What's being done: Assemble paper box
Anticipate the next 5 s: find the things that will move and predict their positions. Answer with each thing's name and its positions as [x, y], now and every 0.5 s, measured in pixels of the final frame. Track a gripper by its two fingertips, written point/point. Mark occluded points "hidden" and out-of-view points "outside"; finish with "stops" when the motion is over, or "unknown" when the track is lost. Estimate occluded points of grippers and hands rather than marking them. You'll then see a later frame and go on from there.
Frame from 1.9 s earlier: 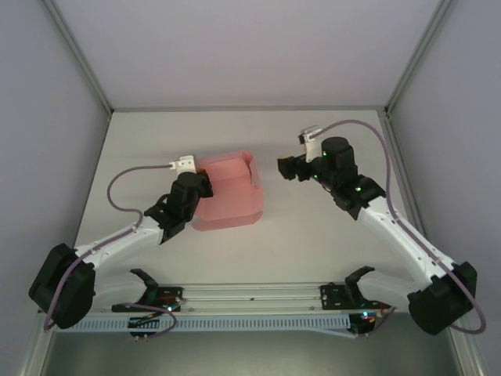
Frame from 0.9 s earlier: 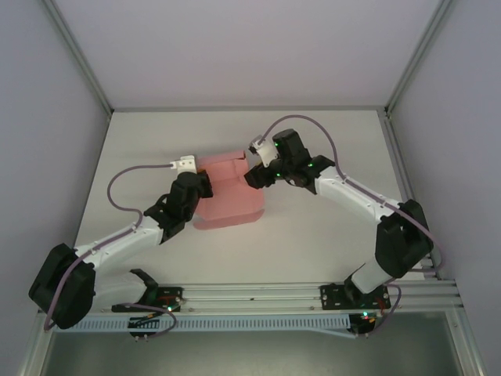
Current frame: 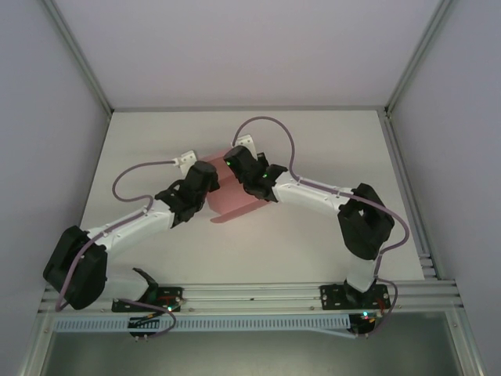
pink paper box: [234, 184] [231, 185] [228, 186] [225, 193] [224, 207] [236, 203] [236, 203] [236, 203] [234, 202] [237, 194] [246, 174]
robot's left gripper: [202, 170]/[203, 170] [201, 173]/[202, 173] [198, 171]/[199, 171] [217, 161]/[217, 162] [239, 176]/[239, 177] [253, 184]/[248, 197] [255, 131]/[265, 161] [165, 161]/[195, 159] [163, 183]/[191, 176] stops
robot's right gripper: [252, 157]/[253, 156] [252, 158]/[253, 158] [238, 165]/[259, 157] [257, 143]/[282, 138] [298, 163]/[325, 164] [306, 171]/[334, 175] [291, 173]/[317, 171] [252, 180]/[274, 168] [240, 191]/[253, 181] [247, 189]/[248, 188] [271, 181]/[272, 181]

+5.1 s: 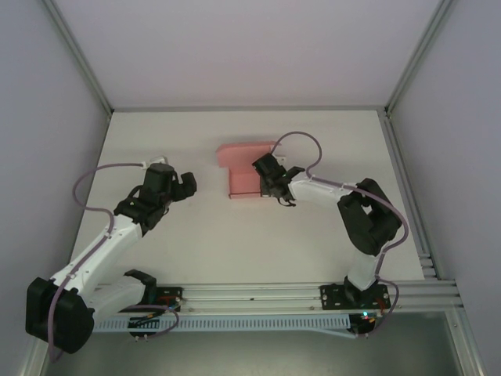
pink paper box: [248, 170] [247, 180] [247, 181] [247, 181] [245, 182] [245, 180] [246, 175] [248, 168] [247, 169] [248, 173] [249, 178]
robot's left gripper: [160, 185]/[187, 175] [162, 184]/[189, 175] [192, 159]/[218, 163] [216, 153]/[233, 165] [214, 155]/[229, 165] [215, 159]/[224, 166] [220, 155]/[221, 155] [224, 147]/[224, 147] [230, 154]/[231, 154] [231, 164]/[231, 164] [217, 176]/[243, 178]
robot's right gripper: [271, 185]/[272, 185] [267, 195]/[276, 195] [262, 169]/[287, 166] [262, 162]/[277, 154] [265, 162]/[271, 159] [266, 164]/[267, 163] [266, 161]/[266, 161] [265, 150]/[265, 150] [269, 159]/[269, 159] [270, 168]/[271, 168] [272, 173]/[272, 173]

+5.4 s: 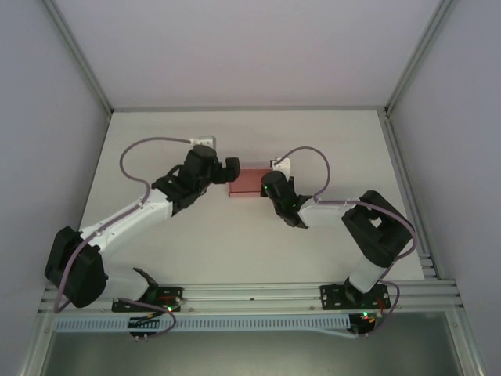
robot's left gripper: [205, 162]/[233, 159] [214, 164]/[236, 158] [228, 173]/[239, 170] [231, 171]/[239, 169] [230, 170]/[233, 168] [227, 170]/[229, 169] [224, 174]/[225, 173] [224, 174]/[225, 173] [216, 171]/[225, 166] [225, 160]/[247, 180] [238, 179]/[251, 207]
robot's right gripper: [271, 175]/[271, 175] [271, 191]/[272, 191] [275, 200]/[278, 199] [268, 202]/[292, 197] [286, 183]/[312, 182] [282, 174]/[305, 180] [260, 165]/[278, 173] [253, 167]/[264, 176] [254, 167]/[259, 171] [258, 168]/[263, 174] [260, 177]/[265, 186]

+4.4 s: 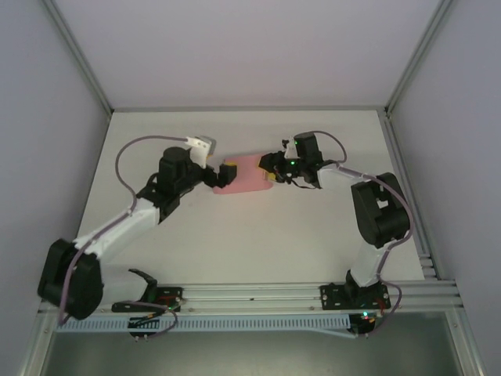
pink paper box: [244, 174] [250, 183] [252, 187] [252, 189] [249, 194] [243, 201] [240, 205] stops
robot's left gripper: [213, 151]/[236, 161] [237, 175]/[253, 203] [233, 175]/[246, 202] [237, 181]/[243, 195] [237, 190]/[241, 201] [231, 194]/[235, 207] [232, 200]/[236, 213] [232, 200]/[236, 213] [232, 200]/[235, 213] [232, 198]/[236, 210] [232, 195]/[237, 209]
robot's right gripper: [256, 165]/[262, 170] [259, 175]/[265, 183] [261, 179]/[266, 189] [262, 178]/[268, 190] [271, 162]/[285, 184] [286, 153]/[304, 153] [261, 188]/[274, 179] [259, 191]/[264, 186] [259, 189]/[259, 189] stops

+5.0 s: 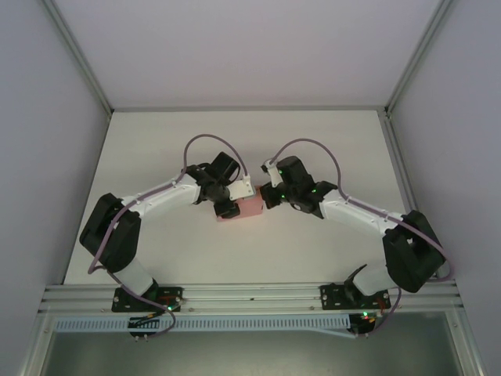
pink paper box: [239, 203] [240, 204] [236, 204] [234, 208] [233, 208] [233, 206] [232, 206] [231, 205] [230, 205] [230, 207] [227, 208]
robot's left gripper: [232, 195]/[237, 209] [233, 194]/[238, 208] [233, 192]/[238, 207] [229, 177]/[243, 201] [196, 180]/[224, 193] [194, 194]/[218, 201] [190, 197]/[208, 201] [201, 195]/[205, 197] stops
robot's right gripper: [260, 190]/[260, 190] [262, 191]/[262, 191] [257, 193]/[257, 193] [254, 195]/[254, 194] [253, 193]/[254, 193] [251, 191]/[251, 191] [250, 191]/[250, 191] [250, 191]/[250, 191] [250, 192]/[251, 192] [252, 195]/[252, 195] [250, 196]/[250, 196]

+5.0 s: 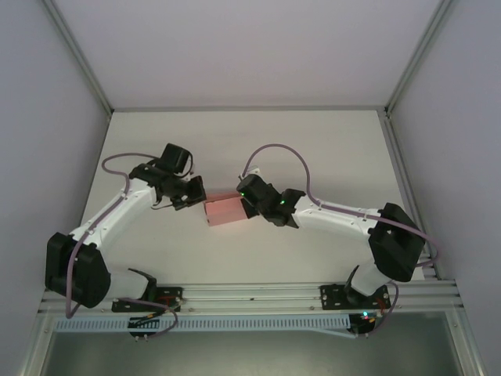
robot's left gripper: [204, 197]/[204, 197] [205, 196]/[205, 196] [209, 207]/[209, 207] [201, 206]/[218, 205] [199, 204]/[209, 202] [206, 202]/[206, 202] [207, 203]/[207, 203] [208, 203]/[208, 203] [208, 203]/[208, 203] [205, 204]/[209, 204] [189, 194]/[200, 189]
robot's right gripper: [250, 196]/[250, 196] [250, 195]/[250, 195] [251, 197]/[252, 196] [250, 196]/[250, 196] [250, 196]/[250, 196] [249, 197]/[251, 196] [241, 195]/[257, 188] [248, 181]/[260, 178] [248, 184]/[253, 183] stops

